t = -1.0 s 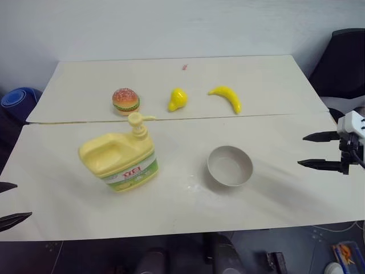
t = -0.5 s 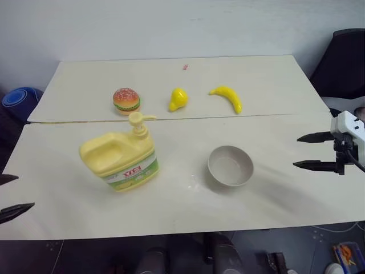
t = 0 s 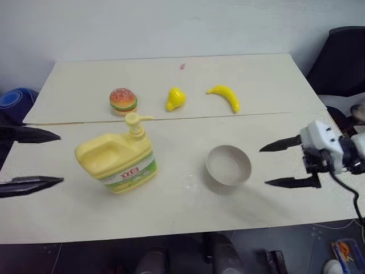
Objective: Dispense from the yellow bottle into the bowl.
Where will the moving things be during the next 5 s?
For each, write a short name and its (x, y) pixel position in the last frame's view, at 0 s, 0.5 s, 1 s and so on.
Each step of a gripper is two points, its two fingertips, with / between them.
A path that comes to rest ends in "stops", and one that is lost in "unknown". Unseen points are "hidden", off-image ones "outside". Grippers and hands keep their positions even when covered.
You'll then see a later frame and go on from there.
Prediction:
gray bowl: (230, 166) (230, 166) (220, 150) (210, 134) (187, 121) (176, 118) (165, 114) (163, 108) (164, 107) (166, 112) (167, 114)
left gripper: (61, 138)/(64, 179) (122, 166)/(112, 212) (111, 133)/(109, 176) (99, 101)/(105, 140) (102, 94)/(109, 120) (116, 102)/(120, 118) (130, 111)/(131, 116) (132, 115)/(132, 118) (132, 118)/(132, 120) (132, 122)/(132, 124) (133, 136)/(133, 139)
right gripper: (259, 151)/(264, 182) (227, 176)/(229, 191) (219, 162)/(218, 174) (210, 149)/(208, 157) (191, 137)/(189, 144) (183, 134)/(182, 141) (175, 130)/(175, 138) (174, 126)/(175, 134) (176, 127)/(177, 134) (178, 132)/(179, 139) (179, 133)/(180, 140)

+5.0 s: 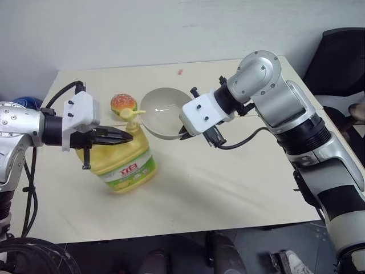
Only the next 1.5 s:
gray bowl: (167, 114) (196, 129) (228, 150) (230, 154)
left gripper: (133, 136)/(133, 139) (113, 109)/(114, 120) (89, 121)/(93, 161) (84, 128)/(90, 167)
right gripper: (179, 133)/(180, 140) (204, 147)/(204, 152) (232, 160)/(233, 169) (244, 143)/(249, 167)

